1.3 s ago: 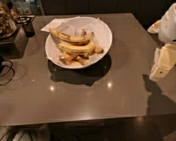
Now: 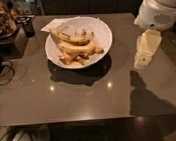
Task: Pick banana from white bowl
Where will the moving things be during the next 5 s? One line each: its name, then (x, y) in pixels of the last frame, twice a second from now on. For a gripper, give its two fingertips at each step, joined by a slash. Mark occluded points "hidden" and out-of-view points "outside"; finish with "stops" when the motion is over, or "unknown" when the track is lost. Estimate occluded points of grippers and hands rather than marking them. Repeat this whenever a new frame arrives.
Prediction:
robot gripper with cream fingers: (139, 68)/(135, 23) (127, 64)/(122, 20) (116, 60)/(109, 17) (100, 55)/(93, 21) (92, 53)/(86, 21) (84, 50)/(80, 22) (81, 52)/(77, 24) (80, 55)/(77, 28) (81, 58)/(78, 32) (82, 60)/(81, 39) (82, 58)/(82, 44)

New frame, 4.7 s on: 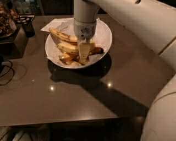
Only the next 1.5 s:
yellow banana: (78, 49) (78, 49) (76, 47) (74, 45)
robot gripper with cream fingers: (83, 59)/(83, 42) (82, 57)/(82, 45) (79, 55)/(80, 45) (78, 54)/(78, 44)

